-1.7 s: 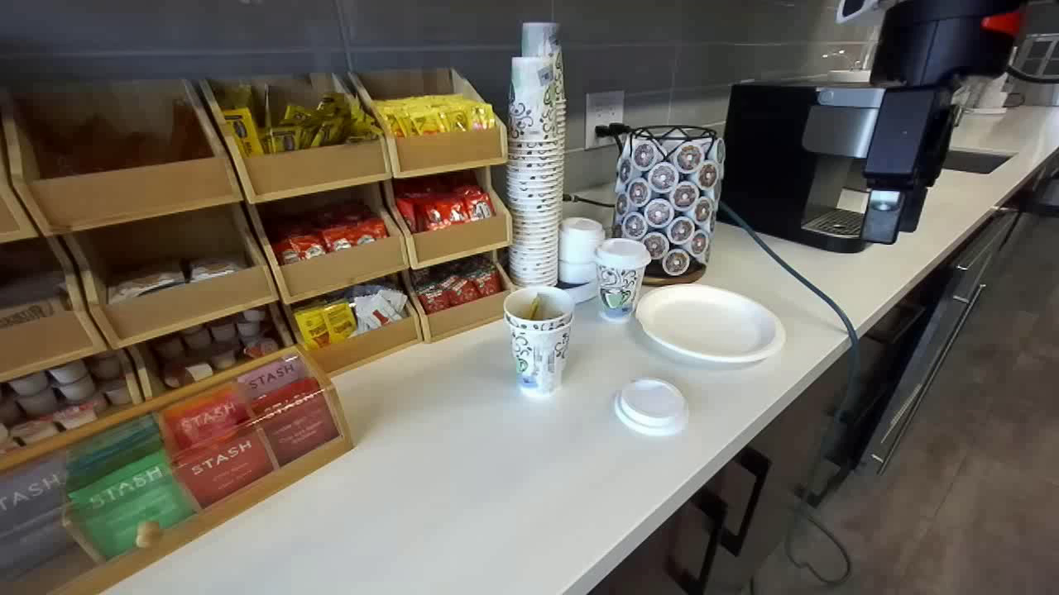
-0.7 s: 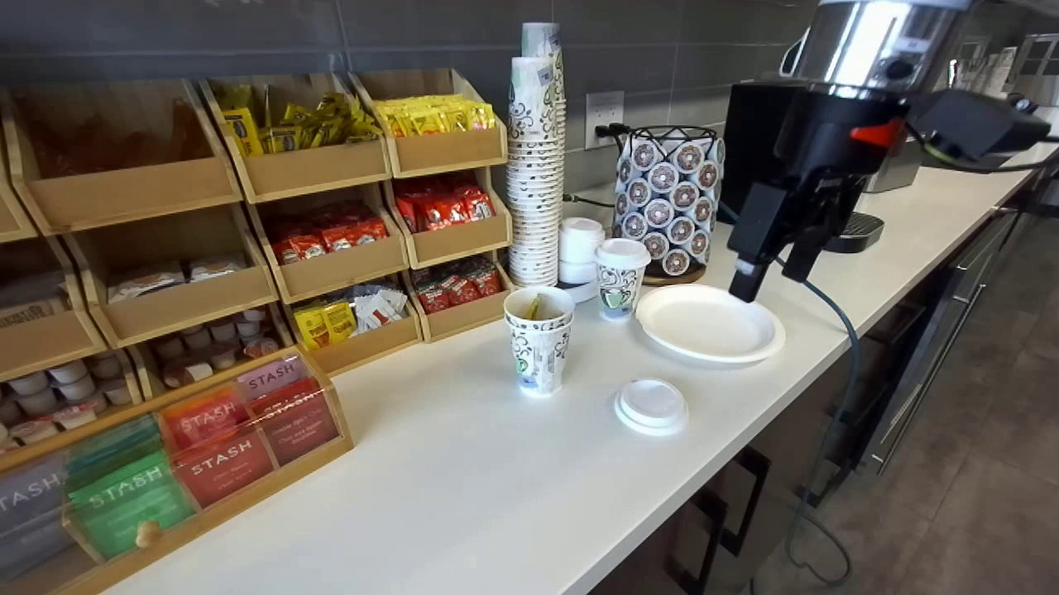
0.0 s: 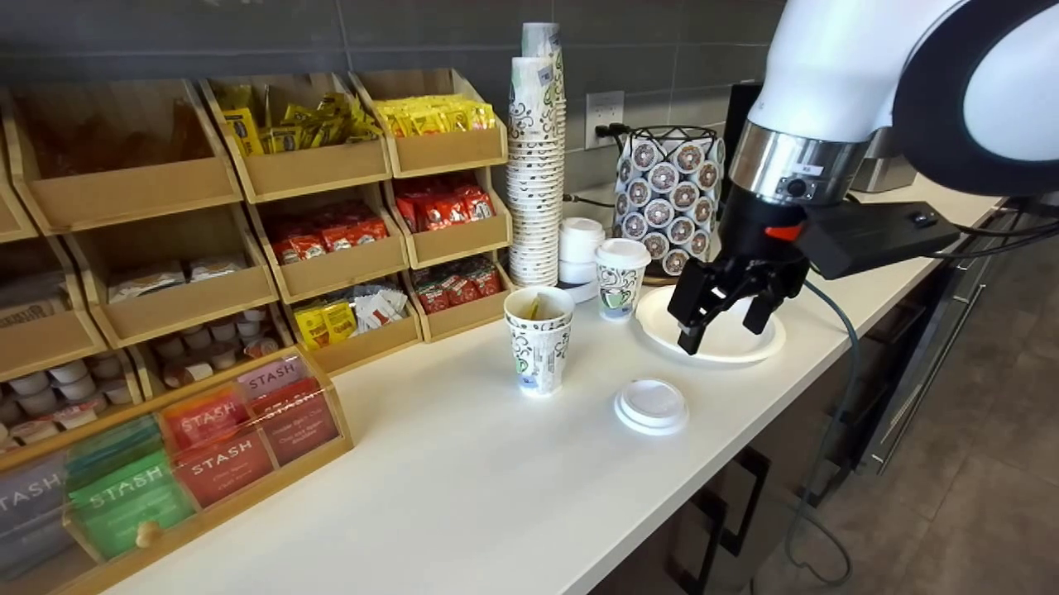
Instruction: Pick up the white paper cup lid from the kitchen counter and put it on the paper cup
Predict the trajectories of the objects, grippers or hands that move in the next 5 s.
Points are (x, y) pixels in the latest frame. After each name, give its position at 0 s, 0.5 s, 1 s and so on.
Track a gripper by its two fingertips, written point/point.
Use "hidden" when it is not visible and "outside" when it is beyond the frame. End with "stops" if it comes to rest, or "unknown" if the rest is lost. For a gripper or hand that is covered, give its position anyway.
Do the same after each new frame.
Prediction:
white cup lid: (650, 407) (650, 407) (650, 407) (650, 407) (650, 407) (650, 407) (652, 406) (654, 404) (650, 401) (641, 389) (633, 346)
gripper: (748, 329)/(688, 349) (740, 331)/(682, 351) (717, 344)/(662, 366) (700, 374)/(646, 395) (688, 383)/(634, 404) (680, 383)/(627, 405) (678, 384)/(625, 405) (676, 389)/(629, 407) (671, 387)/(626, 405) (660, 375)/(614, 393) (651, 336)/(605, 350)

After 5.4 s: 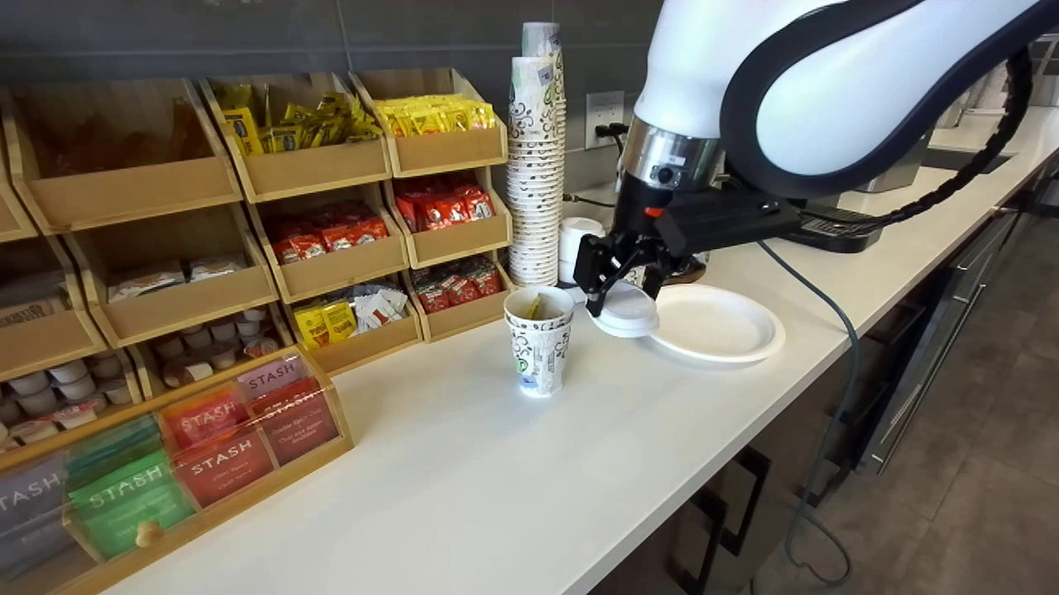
white cup lid: (625, 309) (610, 275) (587, 277) (563, 281) (543, 285) (542, 289) (542, 293) stops
gripper: (644, 298)/(595, 311) (631, 263)/(580, 276) (611, 257)/(555, 274) (584, 263)/(532, 281) (567, 269)/(513, 288) (559, 273)/(506, 291) (563, 276)/(509, 291) stops

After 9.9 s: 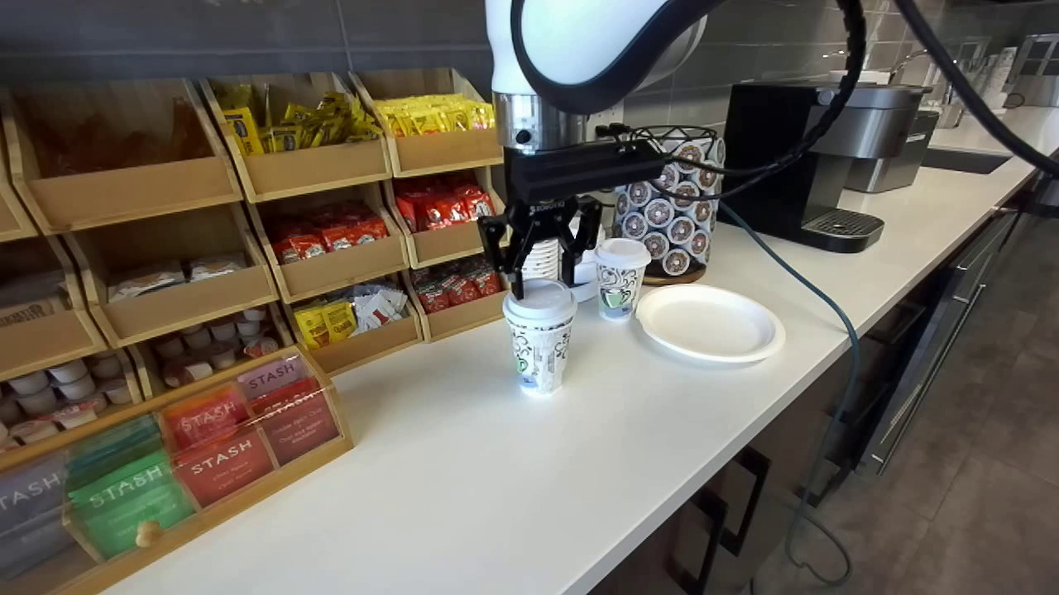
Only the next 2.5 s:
gripper: (567, 280)/(521, 294) (566, 283)/(521, 296) (569, 287)/(523, 300) (568, 285)/(521, 298) (567, 275)/(514, 289) (591, 271)/(532, 291)

